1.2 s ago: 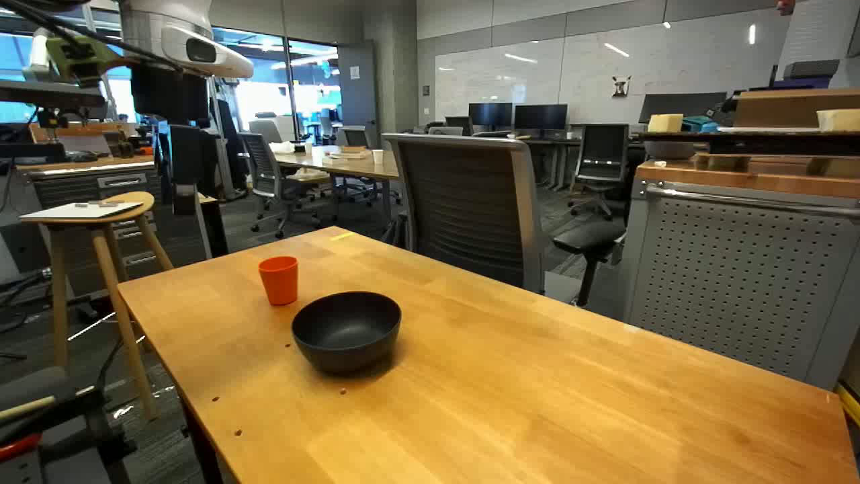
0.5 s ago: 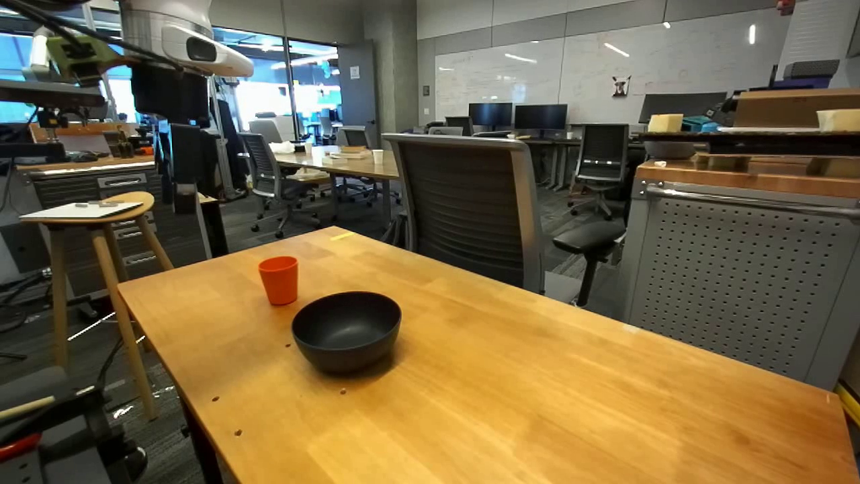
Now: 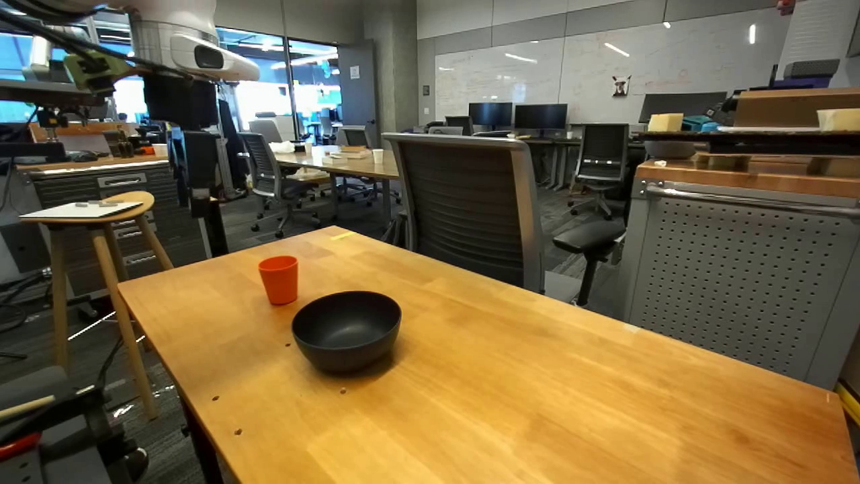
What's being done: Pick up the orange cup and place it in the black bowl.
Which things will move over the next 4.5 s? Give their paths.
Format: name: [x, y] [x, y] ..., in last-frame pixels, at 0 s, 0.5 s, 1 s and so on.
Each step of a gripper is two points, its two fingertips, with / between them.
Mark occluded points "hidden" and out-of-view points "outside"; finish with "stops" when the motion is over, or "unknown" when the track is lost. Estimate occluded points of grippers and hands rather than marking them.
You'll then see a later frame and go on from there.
orange cup: [279, 281] [279, 281] [284, 279] [288, 276] [288, 269] [305, 248] [329, 275] [333, 320] stops
gripper: [202, 217]/[189, 208] [257, 239]/[239, 230] [295, 268]/[274, 265] [306, 281]/[296, 281] [299, 286]/[298, 285] [314, 259]/[314, 258] [334, 301]/[334, 301] [331, 353]/[333, 349] [325, 309]/[331, 296] [303, 202]/[309, 207]

